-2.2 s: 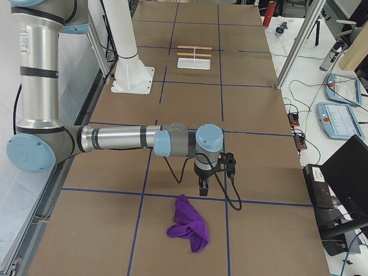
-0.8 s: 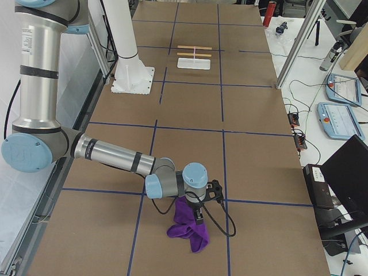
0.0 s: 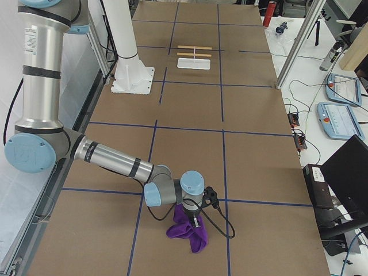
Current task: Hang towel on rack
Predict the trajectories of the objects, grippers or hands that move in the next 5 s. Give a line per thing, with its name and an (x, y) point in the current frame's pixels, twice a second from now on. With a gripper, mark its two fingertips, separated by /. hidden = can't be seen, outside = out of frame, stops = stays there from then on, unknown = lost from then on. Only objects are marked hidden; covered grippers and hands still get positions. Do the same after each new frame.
purple towel: (189, 225) (199, 212) (207, 180) (214, 136) (221, 95) (219, 80) (215, 73) (210, 66) (207, 62) stops
robot's left gripper: outside outside outside outside/(221, 1) (224, 13)/(219, 15) (213, 32)/(215, 33) (211, 42)/(219, 43) (211, 49)/(219, 48) (209, 51)/(216, 51) (208, 53)/(212, 53) (209, 52)/(210, 52)
robot's right gripper: (191, 219)/(192, 221) (199, 207)/(199, 209) (221, 161)/(222, 162) (224, 118)/(225, 119) (222, 86)/(223, 86) (220, 70)/(220, 71) (213, 60)/(214, 61) (208, 54)/(208, 55) (206, 51)/(207, 52) stops

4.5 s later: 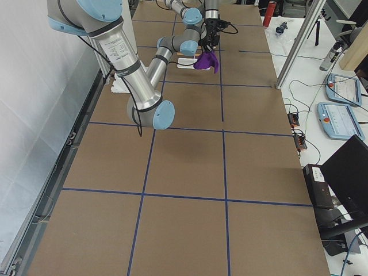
purple towel: (207, 62) (206, 62) (206, 61) (205, 60) (204, 54) (202, 49) (201, 51) (201, 52) (201, 56) (201, 60) (202, 63)
robot's left gripper: (208, 53)/(212, 53) (209, 52)/(210, 52) (209, 52)/(210, 52) (209, 52)/(210, 52) (207, 45)/(208, 45) (205, 42)/(205, 42) (202, 45)/(202, 45) (201, 45)/(201, 45) (202, 43)/(202, 44) (206, 35)/(206, 37) (211, 23)/(209, 27)
robot's right gripper: (206, 51)/(207, 52) (206, 51)/(207, 52) (204, 52)/(204, 53) (198, 51)/(205, 59) (201, 69)/(208, 79) (203, 92)/(213, 101) (205, 102)/(216, 111) (205, 103)/(217, 112) (207, 104)/(218, 113) (213, 117)/(225, 127) (217, 143)/(229, 156)

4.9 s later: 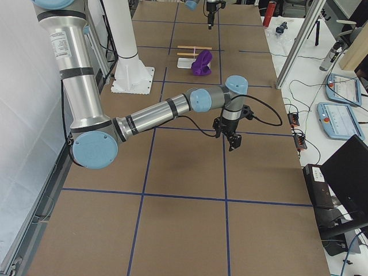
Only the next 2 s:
robot's left gripper: (211, 26)/(209, 29) (214, 11)/(210, 15) outside outside outside
robot's right gripper: (218, 138)/(230, 150) (208, 166)/(218, 184) (197, 182)/(202, 202) stops

